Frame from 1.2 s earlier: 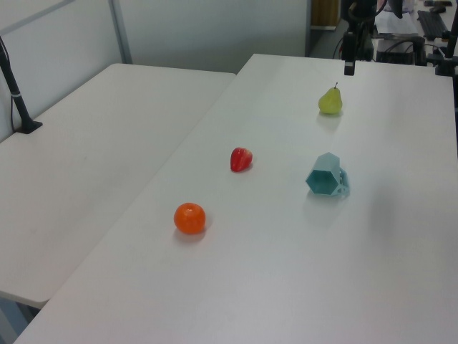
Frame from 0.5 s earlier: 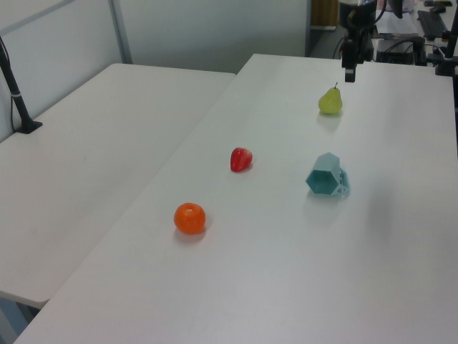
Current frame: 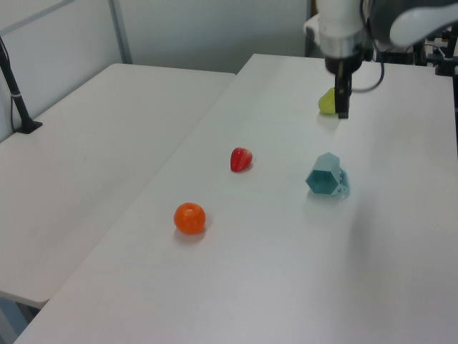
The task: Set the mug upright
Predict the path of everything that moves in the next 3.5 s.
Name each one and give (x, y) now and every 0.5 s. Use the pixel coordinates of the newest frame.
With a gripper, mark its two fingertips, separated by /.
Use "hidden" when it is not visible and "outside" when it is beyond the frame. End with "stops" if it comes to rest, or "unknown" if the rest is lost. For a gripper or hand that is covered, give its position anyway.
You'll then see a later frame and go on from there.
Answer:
teal hexagonal mug: (327, 175) (327, 175) (327, 175) (329, 172) (330, 157) (324, 156) (306, 167) (306, 176)
black two-finger gripper: (343, 118)/(343, 105) (329, 168)/(330, 147) (323, 187)/(326, 165) (322, 182)/(324, 170) (324, 160)/(325, 153) (322, 147)/(323, 142) (305, 155)/(306, 149) (305, 165)/(305, 159)

